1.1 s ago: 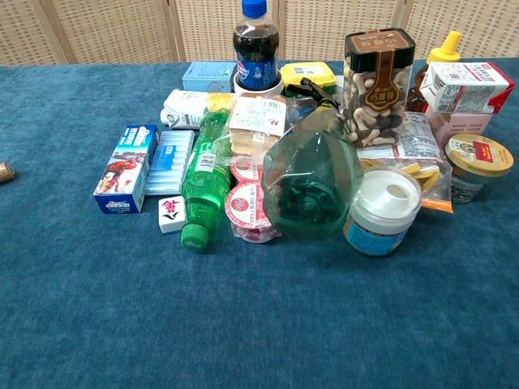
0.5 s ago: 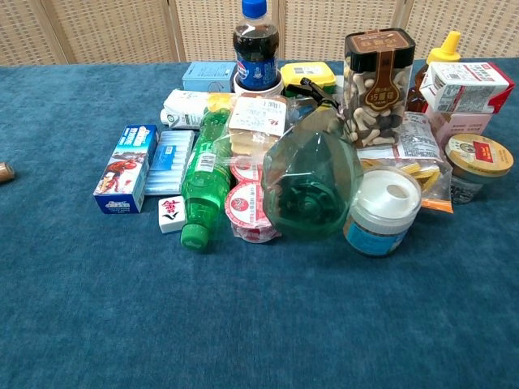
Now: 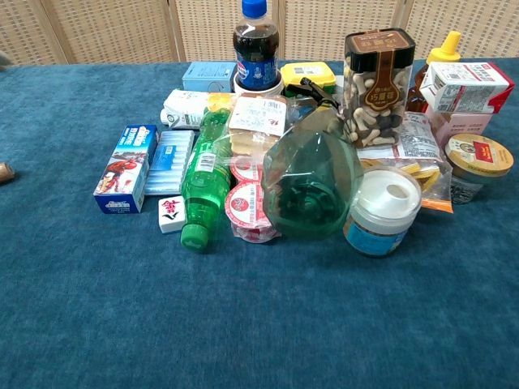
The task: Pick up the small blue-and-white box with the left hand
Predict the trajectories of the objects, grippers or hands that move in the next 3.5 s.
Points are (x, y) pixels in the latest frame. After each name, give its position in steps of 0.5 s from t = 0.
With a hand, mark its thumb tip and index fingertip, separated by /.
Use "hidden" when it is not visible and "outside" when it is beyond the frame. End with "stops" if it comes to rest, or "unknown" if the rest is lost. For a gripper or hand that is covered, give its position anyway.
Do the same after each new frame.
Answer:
blue-and-white printed box: (127, 169) (127, 169) (128, 169) (134, 169) (130, 166) (109, 135) (71, 32) hidden
five-fingered robot hand: outside (43, 169)/(102, 102) (86, 185)/(146, 125) (111, 194)/(173, 141) (111, 187)/(162, 144) (90, 144)/(124, 115) (54, 35)/(83, 2) outside

